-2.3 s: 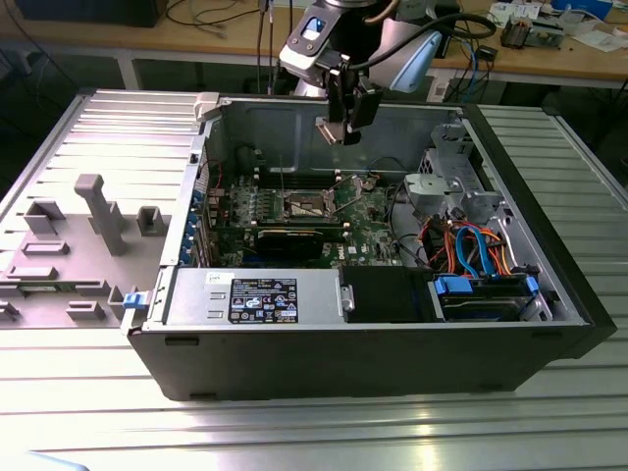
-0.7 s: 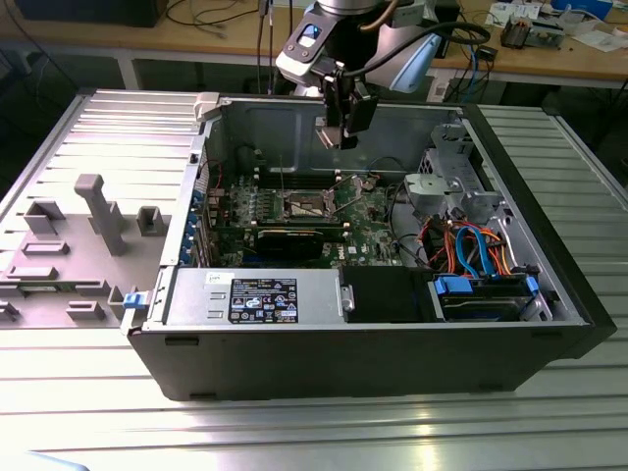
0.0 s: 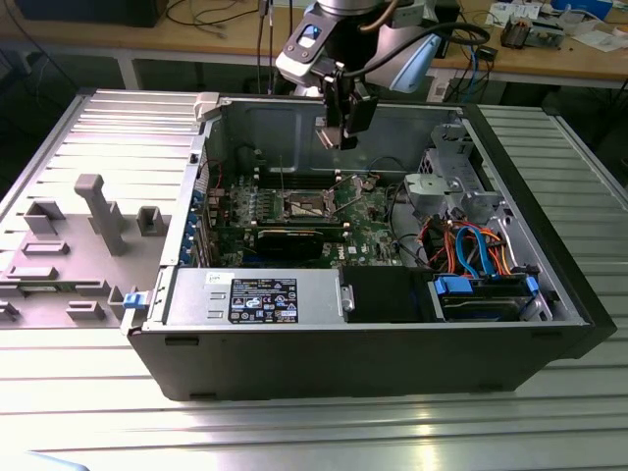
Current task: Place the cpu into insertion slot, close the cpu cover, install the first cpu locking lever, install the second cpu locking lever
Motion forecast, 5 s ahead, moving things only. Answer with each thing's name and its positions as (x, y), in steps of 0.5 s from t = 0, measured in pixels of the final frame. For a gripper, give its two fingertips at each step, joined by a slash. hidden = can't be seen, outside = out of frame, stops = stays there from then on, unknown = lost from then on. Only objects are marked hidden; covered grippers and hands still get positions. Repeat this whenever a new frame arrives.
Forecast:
silver CPU chip: (333, 135) (332, 137) (332, 139) (331, 142) (331, 144) stops
gripper: (345, 148)/(333, 130) (344, 149)/(332, 131) (343, 152)/(332, 133) (342, 156)/(332, 138) (341, 158)/(332, 139) stops

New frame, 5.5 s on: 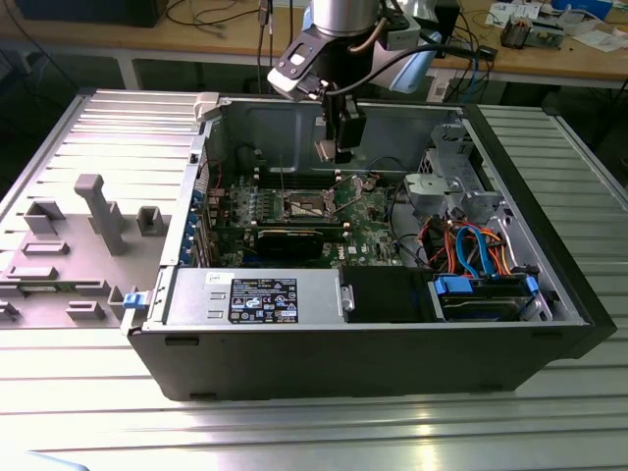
gripper: (340, 162)/(333, 143) (340, 162)/(333, 143) (339, 164)/(332, 145) (338, 166)/(332, 147) (337, 168)/(332, 149) (337, 169)/(332, 149) (336, 170)/(331, 151) (336, 172)/(331, 153) stops

